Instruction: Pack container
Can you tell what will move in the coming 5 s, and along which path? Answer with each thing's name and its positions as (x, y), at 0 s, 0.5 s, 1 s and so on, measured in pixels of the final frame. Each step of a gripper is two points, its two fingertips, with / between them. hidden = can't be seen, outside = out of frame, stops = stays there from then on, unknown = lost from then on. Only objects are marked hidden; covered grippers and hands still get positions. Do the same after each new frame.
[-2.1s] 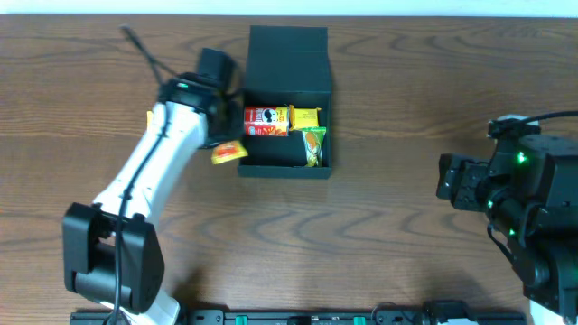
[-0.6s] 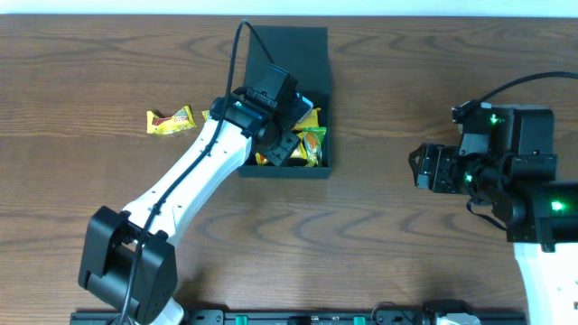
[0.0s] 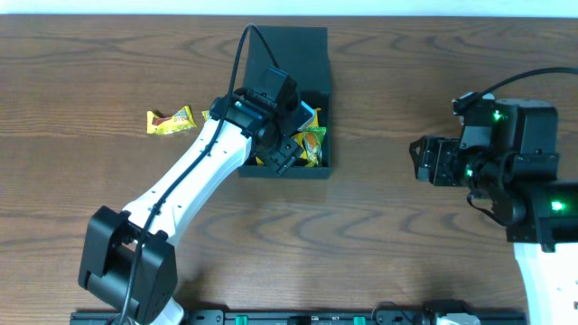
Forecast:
orange and yellow snack packet: (281, 150) (280, 149) (279, 149) (279, 150) (279, 150) (279, 151) (278, 151) (280, 150) (283, 145) (301, 130) (307, 116)
robot's left gripper: (269, 140)/(291, 161) (273, 122)/(296, 146) (269, 119)/(292, 142) (278, 123)/(300, 146) (280, 134)/(299, 154) (279, 139)/(298, 157) (282, 142)/(295, 154) (282, 144)/(294, 152) (285, 137)/(296, 143) (301, 123)/(311, 125) (308, 110)/(315, 108)

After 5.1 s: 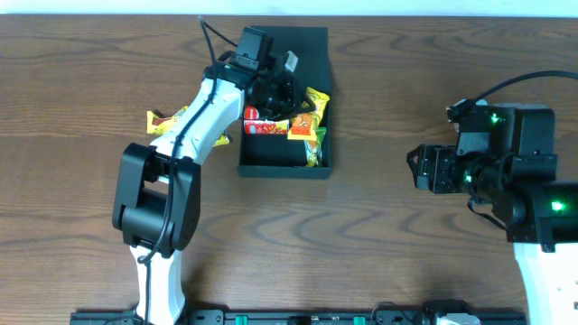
orange and yellow snack packet: (308, 115) (299, 109) (296, 111) (299, 129) (295, 139) (293, 134) (291, 138) (305, 137) (297, 141) stops
robot's left gripper: (306, 110)/(312, 108) (291, 103)/(295, 100) (288, 103)/(291, 101) (296, 129)/(298, 128) (293, 135)/(294, 134) (288, 124)/(289, 124) (289, 130)/(290, 130) (307, 128)/(308, 128) (291, 132)/(292, 131) (292, 130)/(293, 130) (298, 131)/(299, 131)

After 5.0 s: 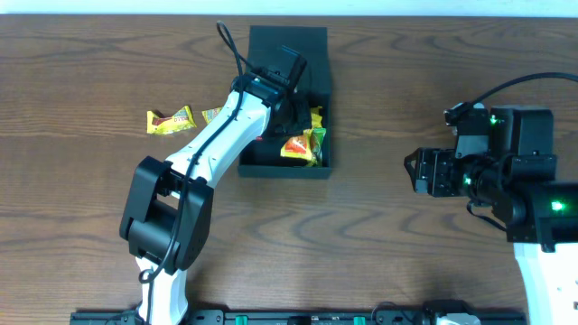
orange and yellow snack packet: (299, 137) (296, 151) (293, 151) (291, 150) (291, 149) (291, 149) (290, 149) (287, 150) (284, 151) stops
robot's left gripper: (298, 131)/(299, 131) (293, 145)/(294, 145) (276, 143)/(296, 137) (287, 140)/(287, 140) (197, 90)/(198, 90) (127, 102)/(128, 101) (134, 108)/(135, 107) stops
robot's right gripper: (407, 162)/(445, 162) (406, 162)/(443, 162) (406, 162)/(443, 162) (421, 161)/(423, 161) (335, 135)/(335, 135) (306, 150)/(306, 150) (318, 138)/(318, 138) (306, 142)/(306, 142) (311, 139)/(311, 139) (298, 132)/(298, 132) (303, 145)/(303, 145)

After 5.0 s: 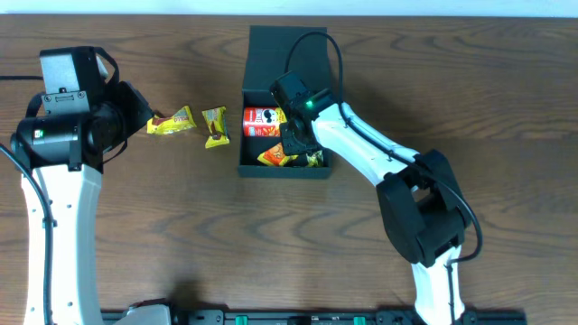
robot's left gripper: (135, 110)/(136, 109) (135, 110)/(136, 109) (134, 110)/(136, 109) (134, 110)/(136, 109) (134, 109)/(136, 107) (134, 111)/(135, 110) (178, 127)/(197, 123) (203, 141)/(226, 136) (202, 138)/(225, 133) (171, 121)/(203, 113) (171, 123)/(203, 114)
robot's right gripper: (303, 145)/(303, 145) (301, 139)/(301, 139) (269, 145)/(269, 145) (275, 166)/(275, 166) (267, 156)/(267, 156) (279, 127)/(279, 127) (354, 87)/(354, 87) (362, 110)/(363, 110) (312, 131)/(322, 128) (308, 142)/(321, 137) (306, 135)/(318, 129)

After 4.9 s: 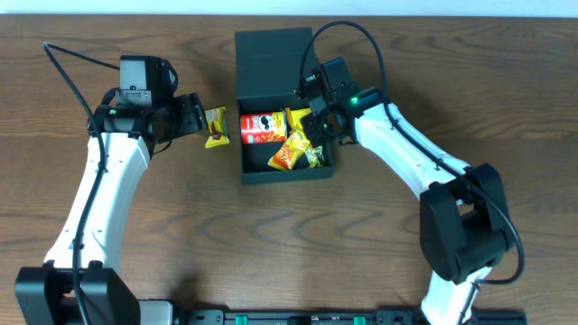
orange and yellow snack packet: (291, 148) (289, 149) (292, 146) (296, 132) (283, 128) (260, 142) (263, 154) (280, 155) (280, 153) (277, 153) (263, 154)
robot's left gripper: (171, 122)/(203, 113) (171, 123)/(203, 115) (171, 124)/(203, 115) (171, 124)/(203, 115) (171, 124)/(203, 116) (148, 126)/(179, 114) stops
robot's right gripper: (307, 133)/(320, 127) (305, 136)/(316, 130) (310, 138)/(310, 138) (303, 95)/(303, 95) (278, 108)/(278, 108) (256, 132)/(256, 132) (250, 151)/(250, 151) (260, 149)/(260, 149) (303, 130)/(303, 130) (296, 141)/(296, 141) (282, 148)/(282, 148)

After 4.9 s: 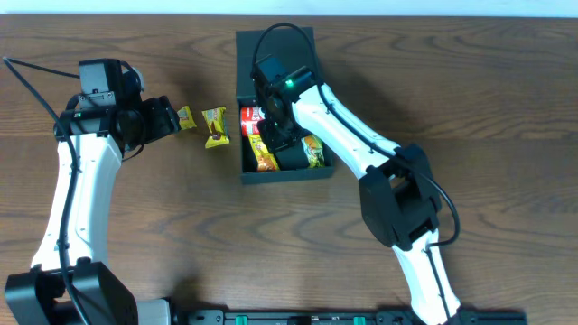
yellow chocolate candy packet: (216, 127) (216, 127) (216, 127) (216, 127) (216, 127) (216, 127) (215, 127) (210, 125) (254, 95) (281, 132) (287, 153)
robot's left gripper: (146, 129)/(176, 117) (146, 129)/(176, 117) (146, 129)/(176, 117) (155, 121)/(186, 111) (193, 126)/(223, 122) (201, 129)/(227, 127) (211, 130)/(217, 129) (211, 135)/(211, 135) (261, 105)/(262, 105) (278, 139)/(279, 138) (282, 157)/(283, 157)
robot's right gripper: (280, 146)/(280, 146) (278, 148)/(278, 148) (277, 157)/(277, 157) (286, 117)/(286, 117) (382, 98)/(401, 91) (397, 117)/(422, 109) (415, 125)/(444, 116) (440, 125)/(479, 116) (492, 179)/(539, 173) (493, 184)/(541, 179) (494, 184)/(541, 179)

